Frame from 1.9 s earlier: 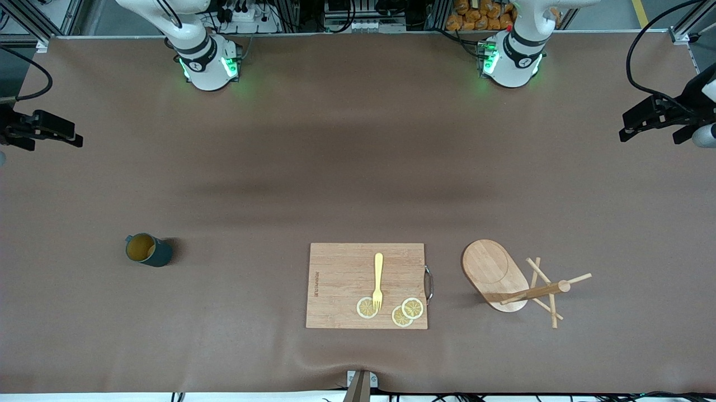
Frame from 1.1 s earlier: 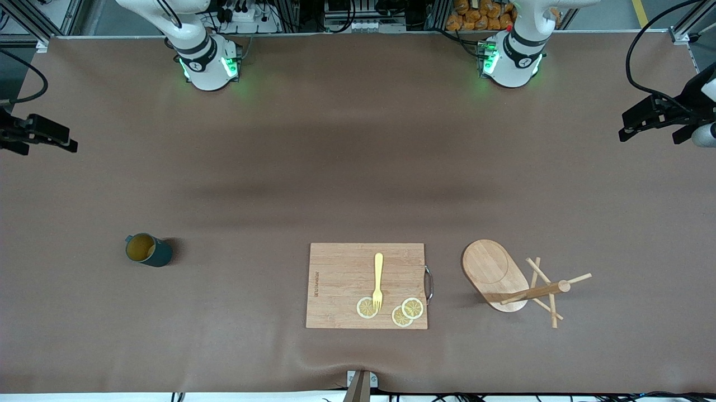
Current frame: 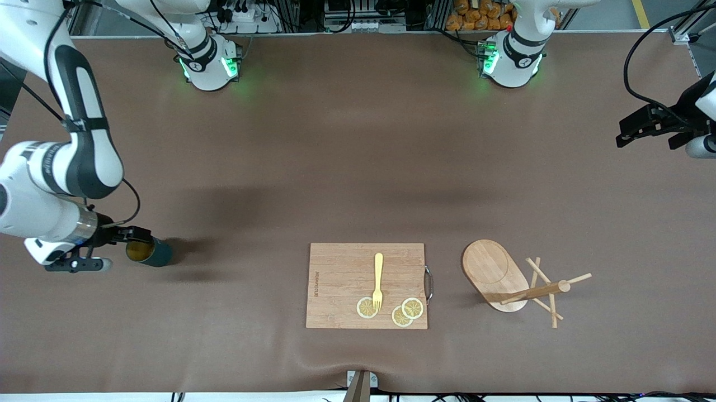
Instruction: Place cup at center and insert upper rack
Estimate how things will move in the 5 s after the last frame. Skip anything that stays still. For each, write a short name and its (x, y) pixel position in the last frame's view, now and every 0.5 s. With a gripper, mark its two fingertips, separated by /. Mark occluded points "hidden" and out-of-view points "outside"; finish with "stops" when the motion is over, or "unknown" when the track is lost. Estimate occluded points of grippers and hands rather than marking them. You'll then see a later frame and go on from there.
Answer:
dark teal mug: (148, 250) (148, 250) (148, 250) (151, 251) (164, 253) (218, 243) hidden hidden hidden hidden (349, 159)
robot's left gripper: (619, 144)/(668, 145) (621, 145)/(669, 146) (628, 144)/(677, 144) (629, 144)/(678, 144) (629, 144)/(678, 144) (628, 144)/(676, 144) (627, 144)/(676, 144) (625, 144)/(673, 145) (621, 144)/(670, 145) (600, 144)/(648, 143) (572, 141)/(619, 137)
robot's right gripper: (114, 241)/(147, 240) (132, 249)/(163, 248) (143, 253)/(172, 252) (160, 251)/(167, 250) (173, 251)/(174, 251) (227, 245)/(229, 244) (301, 212)/(303, 212) (340, 182)/(341, 182) (359, 161)/(360, 161) stops

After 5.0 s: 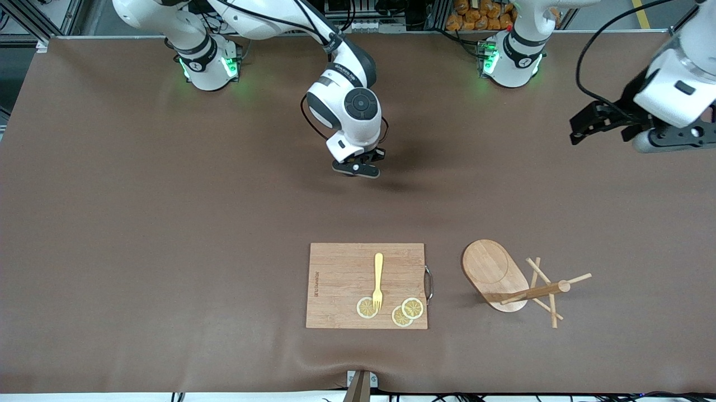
robot's left gripper: (575, 141)/(622, 138) (542, 135)/(588, 130) (485, 108)/(528, 94) (444, 90)/(482, 70) (404, 87)/(439, 65) (357, 101)/(388, 80) (333, 115)/(360, 95) (323, 133)/(347, 114) (321, 147)/(341, 129) (325, 153)/(344, 136) (326, 152)/(344, 135)
robot's right gripper: (361, 160)/(363, 160) (362, 161)/(371, 162) (358, 163)/(384, 164) (294, 187)/(328, 182) (152, 215)/(191, 212) (62, 198)/(104, 197) (23, 188)/(66, 186) (18, 187)/(61, 184) (19, 179)/(62, 174) (25, 178)/(68, 173) (30, 178)/(73, 173)

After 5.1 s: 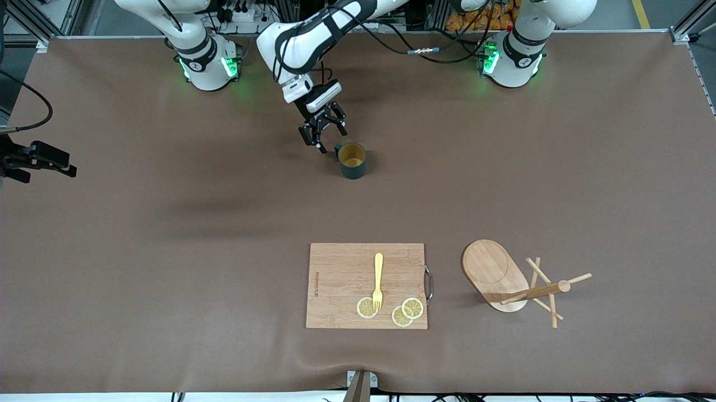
robot's left gripper: (326, 152)/(344, 135) (328, 154)/(347, 137) (332, 153)/(349, 136) (333, 152)/(349, 136) (334, 152)/(348, 137) (333, 152)/(347, 138) (334, 157)/(348, 143) (337, 160)/(349, 146) (340, 160)/(348, 151) (342, 159)/(345, 155) (332, 156)/(335, 152)
robot's right gripper: (30, 178)/(73, 173) (28, 169)/(71, 167) (23, 158)/(66, 157) (25, 158)/(68, 157) stops

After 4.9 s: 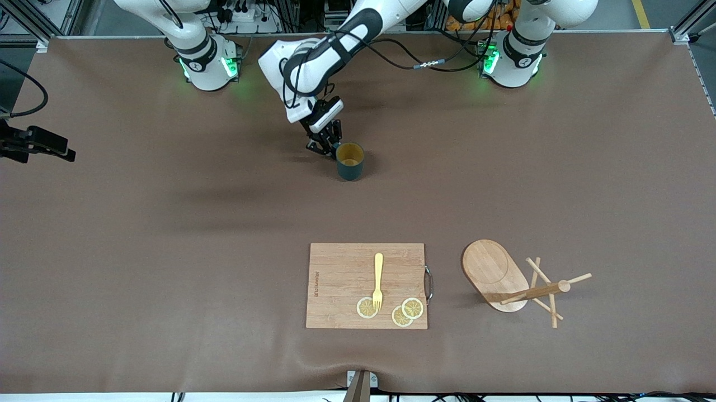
dark teal mug: (349, 161) (339, 151) (337, 133) (353, 132) (390, 153) (426, 175) (459, 195) (486, 212) (508, 230) (524, 245) (519, 244)
robot's left gripper: (336, 158)/(339, 154) (322, 149)/(326, 145) (315, 131)/(319, 126) (328, 125)/(332, 119) (360, 130)/(365, 124) (401, 155)/(405, 148) (444, 181)/(447, 173) (480, 195)/(482, 188) (507, 214)/(508, 207) (527, 235)/(528, 228) (527, 236)/(527, 228)
robot's right gripper: (29, 158)/(72, 157) (28, 158)/(72, 157) (3, 147)/(51, 145) (17, 130)/(65, 128) (21, 124)/(70, 124) (13, 130)/(63, 131) (13, 139)/(64, 139) (30, 136)/(76, 137) stops

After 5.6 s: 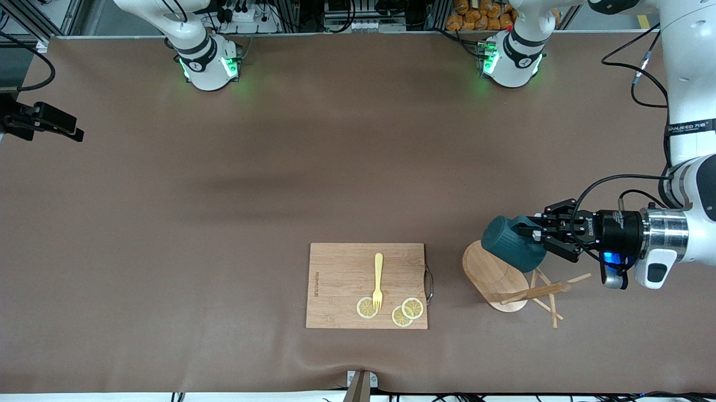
dark teal mug: (514, 242) (514, 244) (515, 245) (518, 248) (521, 252) (522, 254) (523, 255) (525, 257) (524, 259) stops
robot's left gripper: (519, 229)/(519, 222) (518, 233)/(518, 225) (525, 234)/(524, 226) (521, 235)/(521, 228) (530, 242)/(530, 234) (530, 243)/(530, 236) (531, 245)/(530, 238) (532, 246)/(532, 239) (532, 249)/(531, 242) (536, 252)/(535, 244) (537, 253)/(535, 245)

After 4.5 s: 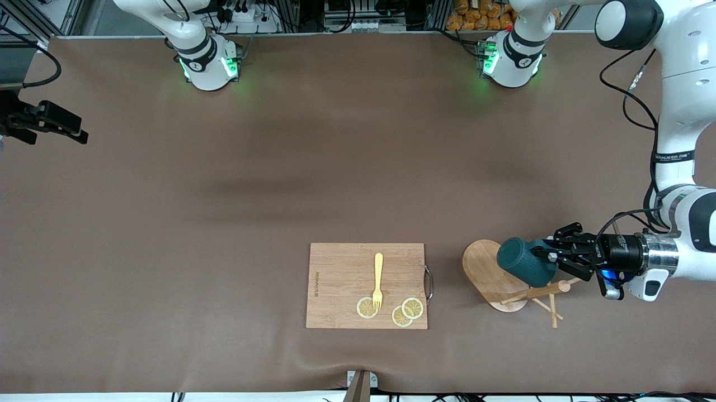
robot's left gripper: (536, 252)/(535, 244) (537, 253)/(535, 245) (537, 254)/(535, 246) (550, 269)/(542, 236) (562, 271)/(552, 235) (591, 267)/(576, 230) (626, 261)/(605, 223) (647, 248)/(623, 210) (648, 226)/(629, 191) (609, 208)/(613, 180) (600, 181)/(629, 163)
robot's right gripper: (37, 140)/(85, 139) (40, 140)/(88, 139) (40, 140)/(88, 139) (41, 140)/(88, 139) (41, 140)/(88, 139) (39, 140)/(86, 139) (38, 139)/(86, 138) (31, 138)/(80, 137) (25, 137)/(74, 136) (24, 130)/(72, 129) (25, 130)/(73, 129)

